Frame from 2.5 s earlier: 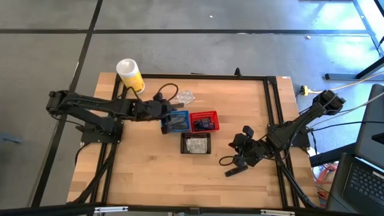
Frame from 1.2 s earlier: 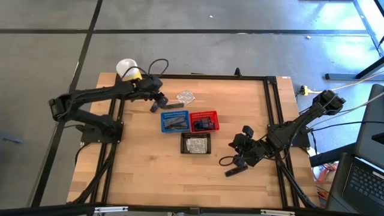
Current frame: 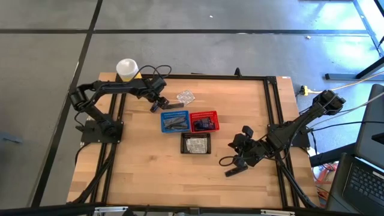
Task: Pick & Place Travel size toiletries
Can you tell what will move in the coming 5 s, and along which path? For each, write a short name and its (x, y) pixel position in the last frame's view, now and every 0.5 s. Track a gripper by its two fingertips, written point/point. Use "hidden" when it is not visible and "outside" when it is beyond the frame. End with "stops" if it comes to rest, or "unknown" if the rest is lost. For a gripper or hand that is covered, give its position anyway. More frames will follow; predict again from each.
small dark bottle: (155, 106) (155, 106) (155, 106) (155, 106) (155, 106) (155, 106) (154, 106) (154, 105) (159, 109) (168, 122) (177, 135)
robot's left gripper: (155, 98)/(163, 103) (155, 98)/(162, 103) (155, 99)/(162, 104) (155, 100)/(162, 106) (156, 101)/(162, 105) (156, 102)/(161, 105) (155, 103)/(160, 106) (156, 100)/(161, 103) (160, 99)/(164, 102) (175, 106)/(176, 110) (184, 126)/(183, 132)
robot's right gripper: (228, 145)/(228, 145) (228, 145)/(229, 145) (228, 145)/(228, 145) (228, 145)/(228, 145) (228, 145)/(228, 145) (228, 145)/(228, 145) (228, 145)/(228, 145) (228, 145)/(228, 145) (228, 145)/(228, 145) (227, 146)/(227, 146) (216, 149)/(216, 149)

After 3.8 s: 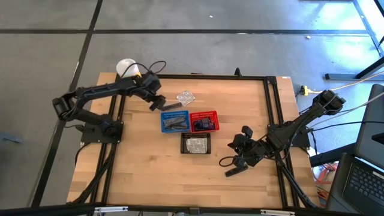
small dark bottle: (155, 104) (164, 117) (173, 130) (182, 142) (191, 156) (195, 155) (199, 154) (204, 153) (205, 150) (205, 147) (199, 124)
robot's left gripper: (158, 99)/(162, 102) (169, 101)/(172, 104) (181, 117)/(180, 122) (190, 139)/(188, 144) (197, 154)/(194, 158) (206, 154)/(203, 159) (207, 152)/(204, 156) (207, 152)/(204, 156) (206, 150)/(202, 156) (204, 133)/(202, 140) (193, 109)/(196, 119)
robot's right gripper: (228, 145)/(228, 145) (228, 145)/(228, 145) (220, 149)/(221, 148) (215, 151)/(215, 148) (210, 153)/(210, 145) (210, 159)/(209, 149) (209, 153)/(208, 149) (208, 152)/(208, 152) (209, 154)/(209, 154) (209, 148)/(209, 148) (206, 130)/(206, 130)

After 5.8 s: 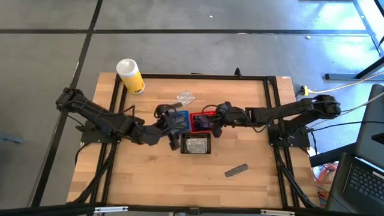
robot's right gripper: (207, 118)/(207, 118) (206, 118)/(206, 118) (207, 119)/(208, 118) (206, 119)/(209, 116) (206, 118)/(208, 114) (207, 132)/(208, 130) (211, 146)/(211, 146) (218, 160)/(218, 160) (218, 161)/(218, 161) (224, 166)/(224, 166) (231, 178)/(230, 178)

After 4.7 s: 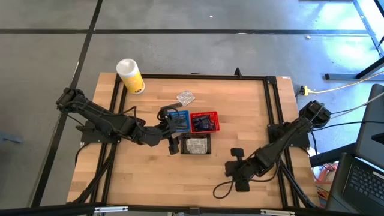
robot's left gripper: (185, 120)/(189, 132) (185, 119)/(189, 131) (186, 118)/(190, 130) (185, 119)/(189, 130) (185, 119)/(189, 130) (185, 119)/(189, 130) (185, 119)/(189, 130) (186, 128)/(188, 139) (190, 154)/(190, 165) (199, 168)/(199, 179) (201, 168)/(202, 179)
robot's right gripper: (230, 172)/(230, 172) (230, 178)/(229, 176) (224, 176)/(223, 168) (225, 177)/(224, 169) (225, 174)/(225, 171) (227, 176)/(227, 176) (222, 178)/(222, 178) (217, 177)/(217, 177) (215, 177)/(215, 177) (211, 177)/(211, 177) (207, 174)/(207, 174)

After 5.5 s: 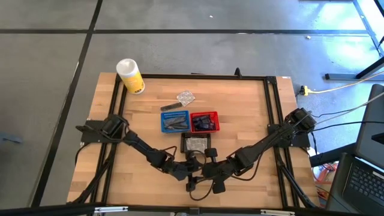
wrapped black comb: hidden hidden hidden (212, 181) (210, 165) (205, 141) (203, 129) (200, 126) (189, 124) (178, 123) (175, 122)
robot's left gripper: (205, 167)/(206, 178) (207, 172)/(207, 175) (207, 177)/(207, 177) (207, 179)/(207, 179) (205, 161)/(205, 162) (199, 136)/(199, 136) (197, 126)/(198, 126) (196, 129)/(196, 129) (179, 124)/(179, 124) (171, 122)/(171, 122) (168, 121)/(168, 121)
robot's right gripper: (202, 173)/(202, 173) (202, 173)/(202, 173) (202, 176)/(202, 174) (208, 175)/(207, 167) (217, 167)/(218, 162) (225, 157)/(225, 157) (231, 157)/(231, 157) stops

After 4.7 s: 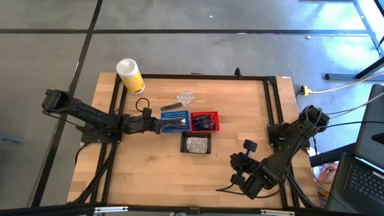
robot's left gripper: (169, 121)/(169, 121) (168, 120)/(168, 120) (168, 121)/(170, 123) (173, 114)/(174, 116) (171, 103)/(172, 105) (171, 102)/(172, 104) (171, 103)/(172, 106) (171, 102)/(172, 105) (175, 93)/(176, 97) (181, 86)/(183, 91) (181, 85)/(184, 89)
robot's right gripper: (231, 156)/(231, 156) (231, 155)/(231, 155) (230, 155)/(230, 155) (229, 156)/(230, 156) (219, 157)/(219, 157) (208, 160)/(208, 160) (197, 160)/(197, 160) (197, 157)/(197, 157) (204, 161)/(204, 161) (211, 160)/(211, 160) (225, 157)/(225, 157)

